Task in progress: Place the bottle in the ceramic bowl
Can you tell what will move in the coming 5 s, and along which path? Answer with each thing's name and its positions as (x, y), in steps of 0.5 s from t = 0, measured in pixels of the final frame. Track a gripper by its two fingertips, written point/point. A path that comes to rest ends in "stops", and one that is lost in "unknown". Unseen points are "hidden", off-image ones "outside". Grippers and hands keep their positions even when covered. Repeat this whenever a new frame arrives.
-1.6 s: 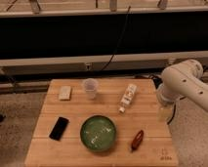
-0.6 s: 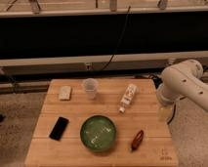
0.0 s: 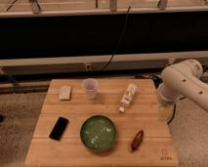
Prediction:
robot's right gripper: (161, 119)/(156, 95) (156, 112)/(151, 90) (152, 107)/(146, 87) (148, 105)/(141, 85) (145, 103)/(137, 84) (142, 100)/(132, 82) (141, 98)/(130, 82) (141, 97)/(128, 82) (141, 97)/(127, 82) (140, 97)/(125, 84) (139, 98)/(124, 86)

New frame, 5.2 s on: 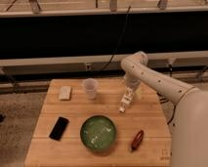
robot's right gripper: (138, 99)/(123, 87) (137, 101)/(121, 90) (136, 102)/(120, 92) (135, 104)/(119, 94) (135, 104)/(118, 95) (134, 104)/(117, 95) (134, 104)/(117, 95) (134, 104)/(116, 96) (133, 104)/(116, 97) (133, 105)/(116, 97) (129, 104)/(119, 100)

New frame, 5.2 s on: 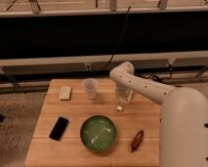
clear plastic bottle with white cap: (125, 96) (125, 96) (124, 97) (123, 99) (121, 102) (119, 104) (116, 106) (114, 108) (112, 109) (111, 111) (109, 112)
robot's right gripper: (126, 103)/(120, 100) (124, 101)/(123, 101) (123, 103)/(122, 102) (122, 105)/(121, 104) (120, 107)/(119, 107) (118, 110)/(116, 109) (115, 112)/(114, 111) (114, 113)/(112, 113) (112, 115)/(110, 115) (110, 117)/(109, 116) (109, 118)/(107, 118)

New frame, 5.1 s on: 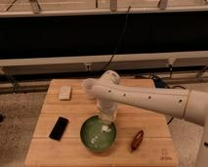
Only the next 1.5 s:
clear plastic bottle with white cap: (109, 113) (107, 114) (106, 116) (106, 117)
robot's right gripper: (108, 119)/(107, 118) (107, 120)/(105, 120) (107, 121)/(103, 121) (113, 124)/(96, 120)

